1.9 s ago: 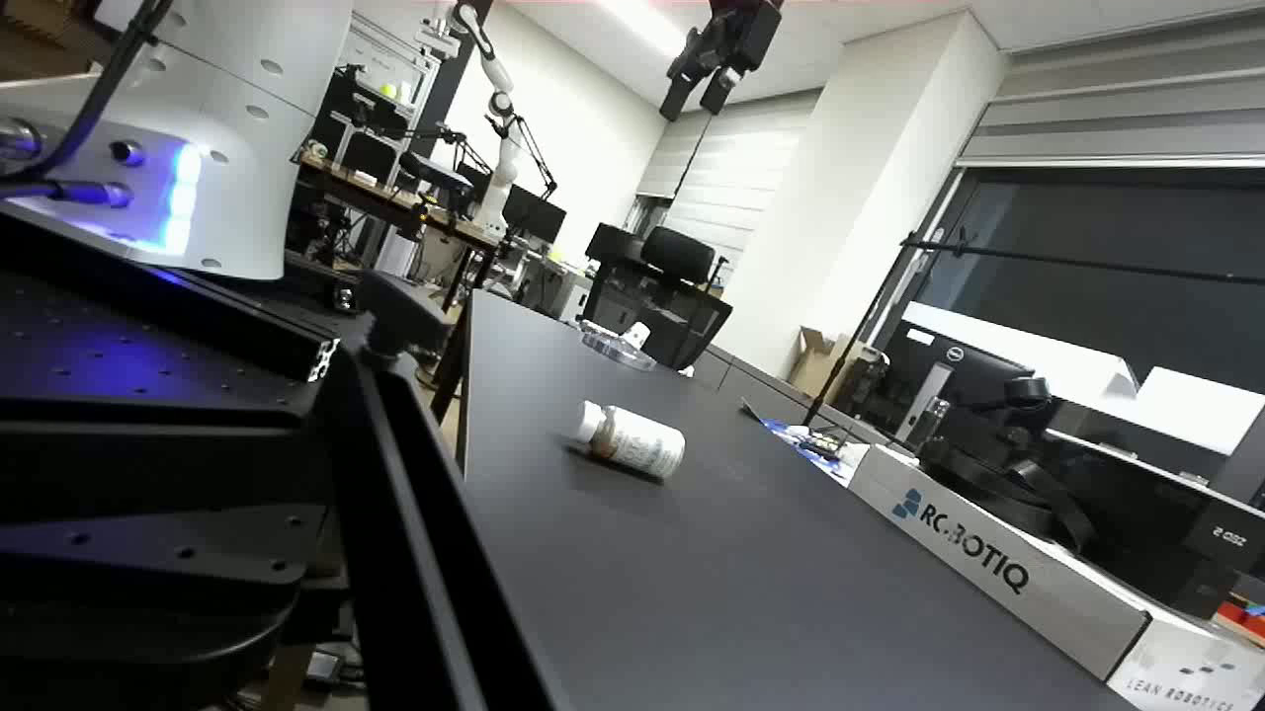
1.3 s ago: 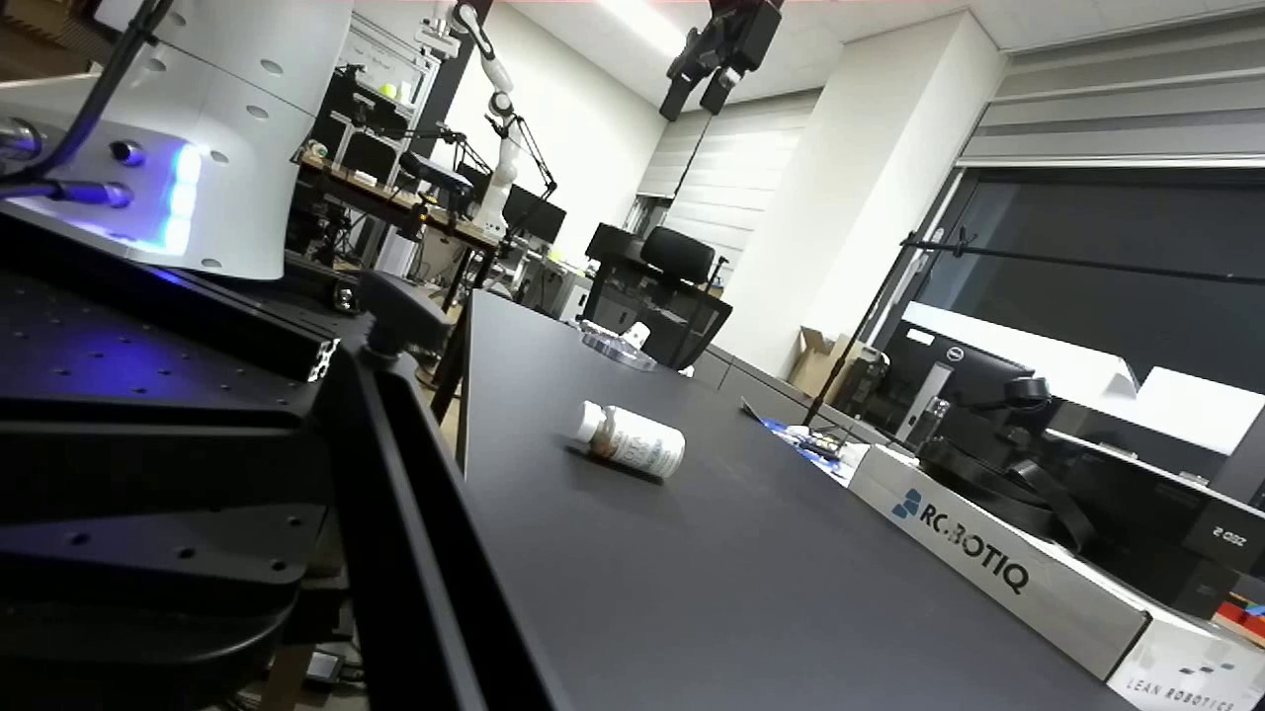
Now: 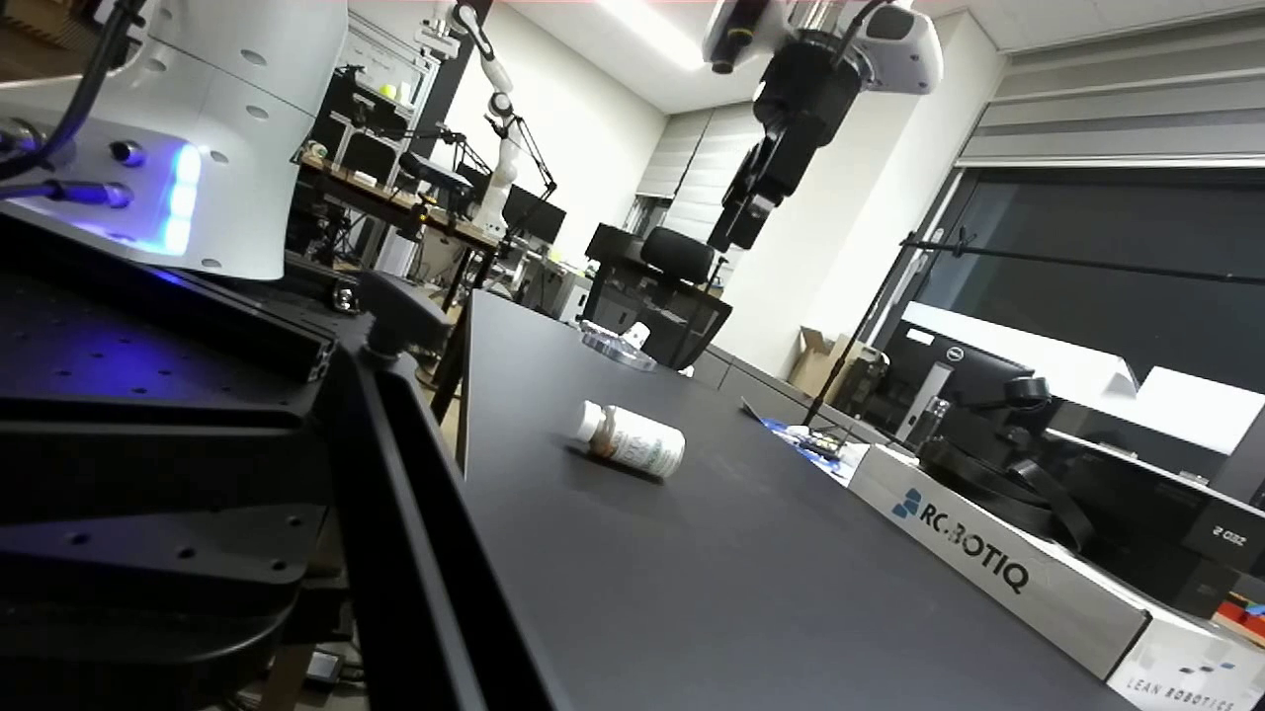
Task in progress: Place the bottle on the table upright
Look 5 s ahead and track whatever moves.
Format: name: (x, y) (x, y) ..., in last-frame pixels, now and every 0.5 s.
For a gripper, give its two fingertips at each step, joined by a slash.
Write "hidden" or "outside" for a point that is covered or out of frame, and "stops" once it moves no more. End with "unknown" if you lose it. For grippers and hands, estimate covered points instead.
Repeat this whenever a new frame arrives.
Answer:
white pill bottle: (632, 440) (632, 440) (632, 440) (632, 440) (631, 440) (631, 440) (622, 439) (621, 438) (621, 438) (602, 402) (619, 350)
gripper: (739, 242)/(718, 246) (703, 303)/(688, 300) (707, 313)/(691, 306) (686, 375)/(669, 354) (663, 434)/(646, 405) (646, 456)/(627, 423) (643, 454)/(624, 422) (640, 448)/(624, 419) (624, 448)/(621, 429) (580, 410)/(588, 400) (608, 345)/(625, 339)

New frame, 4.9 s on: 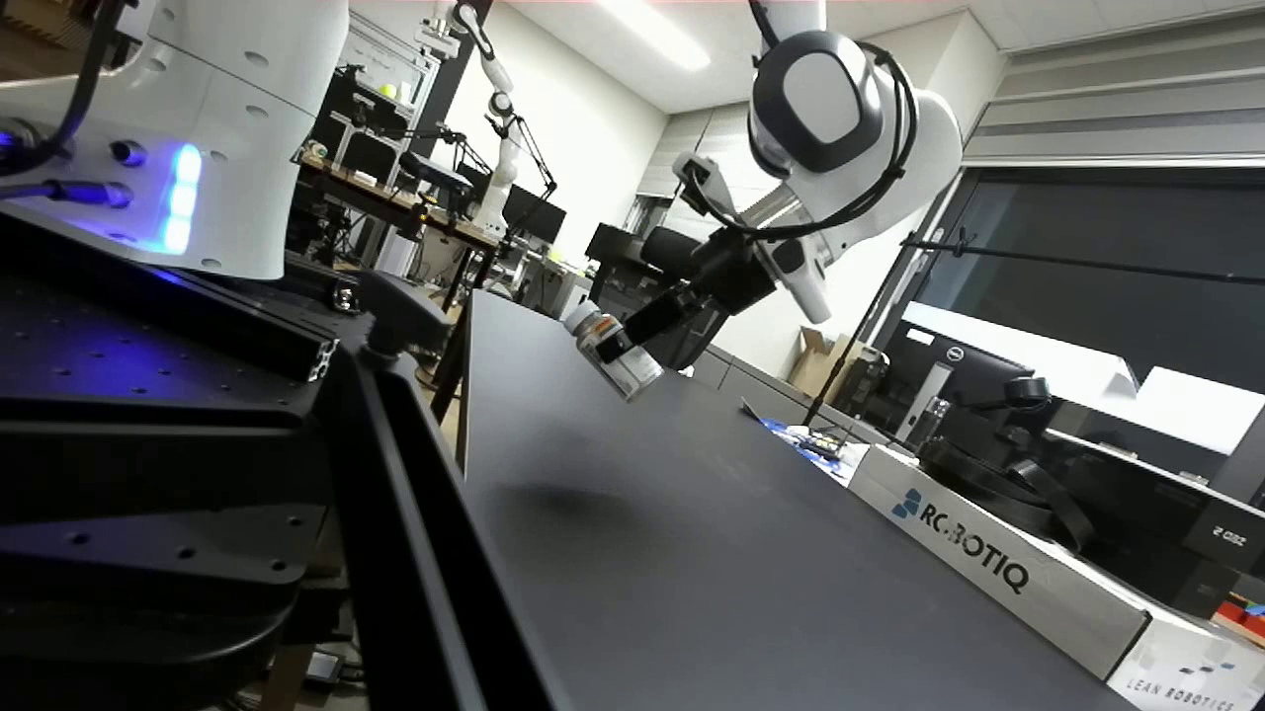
white pill bottle: (615, 354) (631, 339) (640, 357) (645, 386) (647, 407) (656, 407) (677, 397) (700, 389) (723, 425) (742, 441) (755, 458)
gripper: (603, 358)/(617, 351) (617, 334)/(639, 330) (623, 360)/(651, 358) (630, 385)/(659, 382) (630, 411)/(660, 409) (631, 412)/(661, 410) (645, 396)/(675, 394) (682, 390)/(715, 388) (704, 423)/(740, 422) (722, 441)/(758, 440) (735, 453)/(771, 455)

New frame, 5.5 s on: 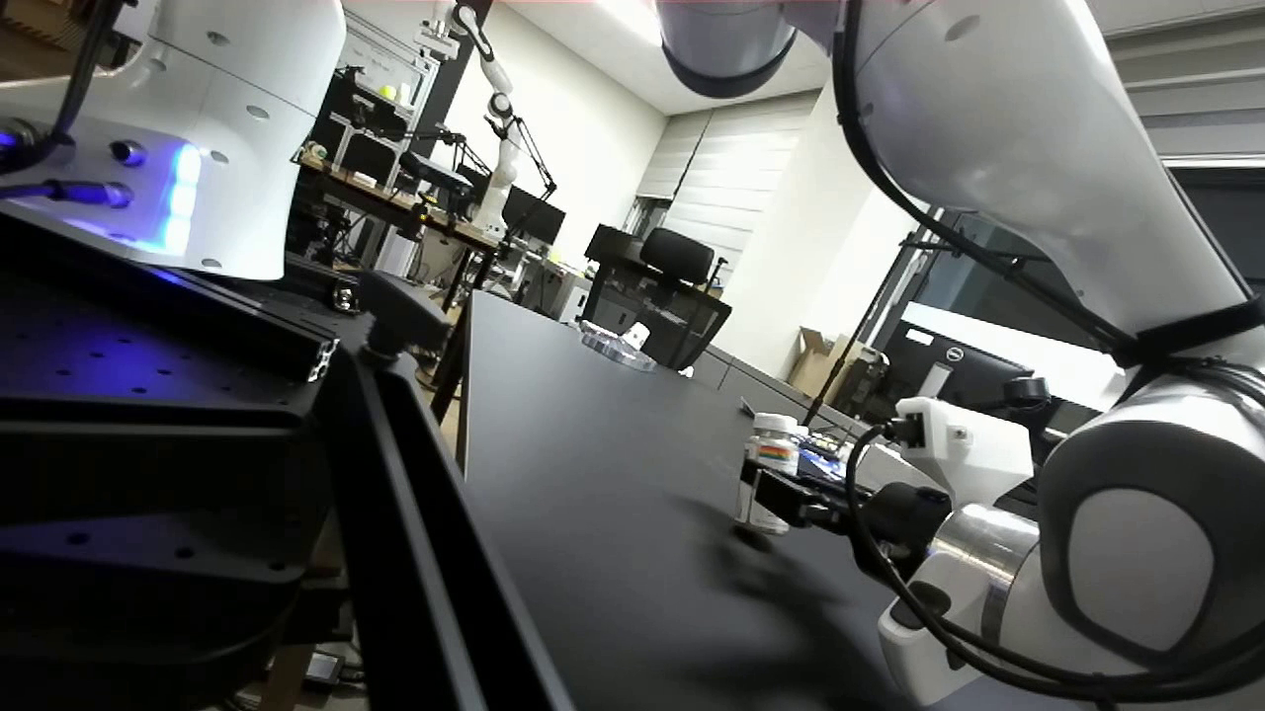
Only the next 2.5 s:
white pill bottle: (769, 476) (780, 481) (793, 499) (798, 505) (785, 497) (781, 493)
gripper: (748, 470)/(785, 474) (759, 474)/(796, 480) (757, 475)/(818, 484) (760, 464)/(822, 471) (754, 424)/(812, 435) (721, 364)/(778, 380)

